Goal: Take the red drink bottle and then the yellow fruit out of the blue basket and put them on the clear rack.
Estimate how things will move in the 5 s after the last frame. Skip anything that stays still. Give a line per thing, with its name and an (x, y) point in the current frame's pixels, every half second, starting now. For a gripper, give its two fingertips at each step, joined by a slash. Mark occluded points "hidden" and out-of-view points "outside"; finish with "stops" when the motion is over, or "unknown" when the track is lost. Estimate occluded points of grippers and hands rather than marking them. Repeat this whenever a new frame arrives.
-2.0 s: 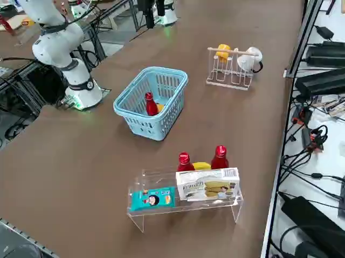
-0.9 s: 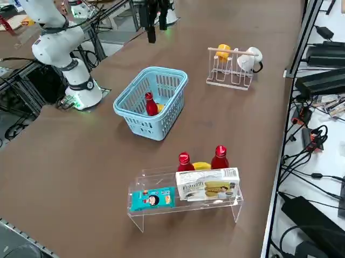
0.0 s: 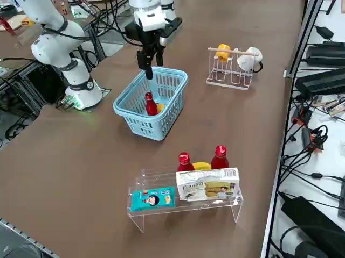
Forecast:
red drink bottle: (152, 108) (152, 108) (152, 108) (152, 108) (152, 108) (152, 108) (152, 108) (152, 108) (152, 105) (153, 91) (152, 86)
gripper: (150, 78)/(161, 65) (149, 87)/(160, 74) (147, 95)/(158, 82) (146, 100)/(156, 88) (147, 104)/(156, 92) (146, 105)/(155, 94) (147, 104)/(153, 97) (147, 104)/(153, 97) (148, 103)/(152, 98) (146, 92)/(150, 87) (147, 65)/(151, 60)

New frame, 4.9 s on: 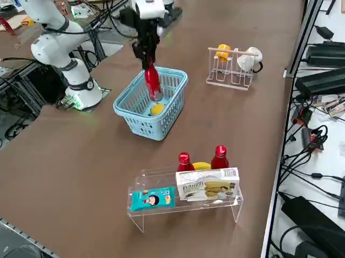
red drink bottle: (153, 81) (148, 99) (146, 120) (147, 144) (148, 163) (148, 169) (148, 171) stops
gripper: (147, 69)/(151, 63) (141, 74)/(144, 69) (140, 110)/(140, 103) (143, 136)/(141, 128) (143, 152)/(141, 144) (144, 159)/(142, 150) (144, 164)/(142, 154) (148, 167)/(142, 146) (149, 133)/(147, 111) (151, 80)/(156, 62) (152, 77)/(160, 63)

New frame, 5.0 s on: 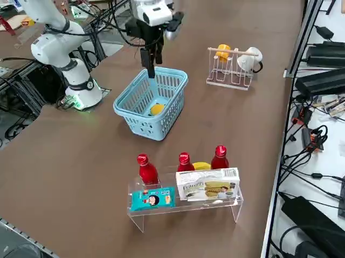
gripper: (152, 77)/(160, 63) (151, 88)/(159, 76) (153, 97)/(161, 85) (152, 105)/(160, 93) (158, 108)/(165, 97) (158, 110)/(165, 98) (159, 112)/(166, 100) (159, 114)/(166, 102) (159, 115)/(166, 103) stops

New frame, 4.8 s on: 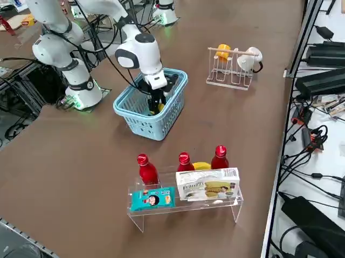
yellow oval fruit: (157, 109) (157, 109) (158, 107) (158, 100) (159, 93) (159, 93) (159, 96) (162, 121) (165, 145) (164, 153) (162, 161)
gripper: (157, 116)/(165, 104) (157, 117)/(164, 105) (156, 116)/(163, 106) (156, 113)/(163, 103) (158, 103)/(166, 92) (156, 90)/(165, 80) (161, 105)/(166, 94) (172, 129)/(172, 119) (172, 153)/(169, 143) (167, 167)/(163, 156) (169, 172)/(164, 161)

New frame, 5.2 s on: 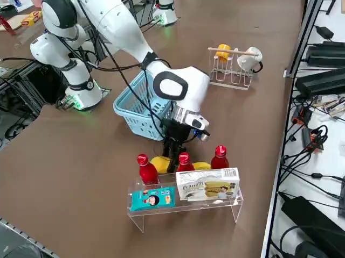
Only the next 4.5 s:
yellow oval fruit: (162, 164) (163, 168) (164, 172) stops
gripper: (169, 173)/(163, 162) (171, 175)/(164, 163) (173, 174)/(166, 162) (175, 148)/(171, 134) (174, 110)/(175, 96) (166, 73)/(173, 60) (159, 54)/(168, 40) (155, 40)/(165, 27) (153, 36)/(163, 24) (152, 32)/(161, 21)

